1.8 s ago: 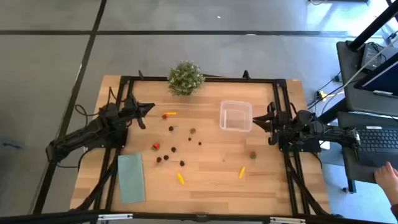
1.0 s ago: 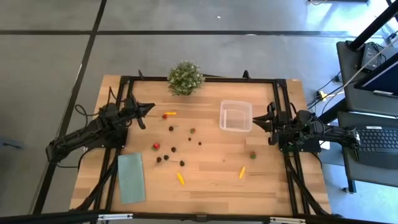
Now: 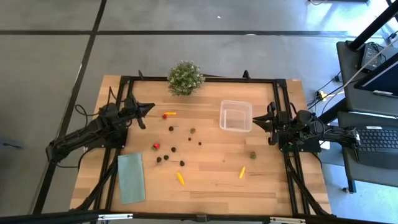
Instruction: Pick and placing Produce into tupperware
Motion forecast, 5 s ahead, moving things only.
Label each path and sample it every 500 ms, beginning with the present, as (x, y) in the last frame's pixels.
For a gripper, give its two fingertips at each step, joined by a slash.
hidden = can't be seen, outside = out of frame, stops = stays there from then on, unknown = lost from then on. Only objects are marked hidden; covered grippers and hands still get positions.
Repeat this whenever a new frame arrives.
robot's right gripper: (253, 121)/(253, 119) (253, 121)/(253, 119) (254, 120)/(254, 117) (256, 119)/(255, 113) (259, 114)/(258, 108) (249, 124)/(252, 121) (253, 141)/(257, 138) (251, 146)/(260, 140) (251, 155)/(260, 148) (248, 159)/(256, 152) (250, 159)/(257, 154)

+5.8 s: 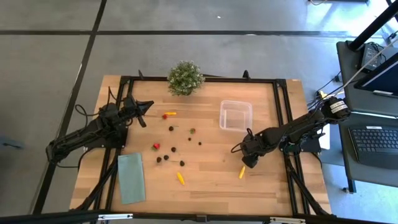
robot's right gripper: (252, 161)/(258, 155) (253, 160)/(257, 156) (232, 136)/(235, 132) (234, 109)/(237, 105) (233, 118)/(236, 115) (232, 122)/(236, 117) (228, 117)/(232, 112) (233, 129)/(233, 121) (241, 163)/(237, 156) (244, 174)/(238, 168) (243, 175)/(237, 170)

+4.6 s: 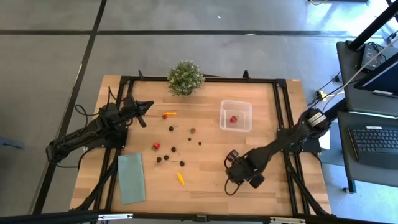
robot's right gripper: (243, 175)/(237, 169) (243, 176)/(238, 170) (245, 176)/(242, 173) (234, 160)/(234, 159) (230, 120)/(230, 120) (233, 116)/(233, 116) (233, 119)/(234, 119) (229, 119)/(235, 113) (199, 120)/(203, 110) (195, 145)/(195, 135) (199, 150)/(198, 142)

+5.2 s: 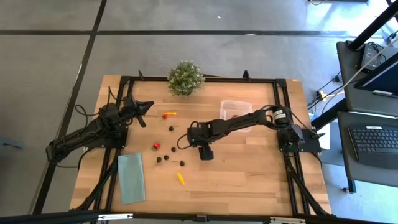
robot's right gripper: (200, 149)/(199, 141) (201, 149)/(200, 142) (200, 147)/(200, 144) (200, 146)/(200, 144) stops

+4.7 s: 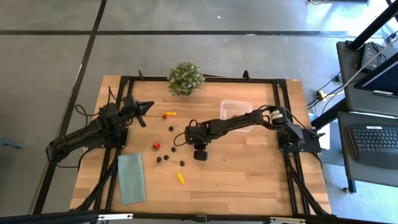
robot's right gripper: (198, 148)/(198, 147) (197, 148)/(197, 147) (197, 148)/(197, 146) (196, 147)/(196, 145) (200, 141)/(200, 139) (220, 119)/(220, 118) (229, 119)/(230, 118) (229, 120)/(230, 117) (221, 117)/(224, 110) (197, 115)/(198, 106) (193, 133)/(193, 125)

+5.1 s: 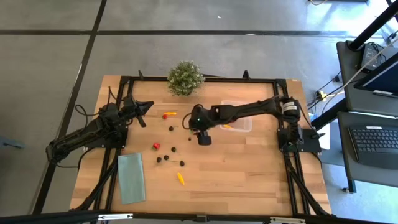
small strawberry: (193, 131) hidden hidden hidden hidden hidden hidden hidden hidden hidden (232, 124)
robot's right gripper: (193, 135)/(192, 127) (190, 136)/(189, 128) (192, 137)/(191, 130) (193, 136)/(193, 128) (194, 134)/(194, 130) (196, 129)/(197, 126) (221, 118)/(222, 115) (229, 120)/(230, 117) (229, 122)/(231, 118) (227, 122)/(230, 115) (213, 106)/(216, 97)

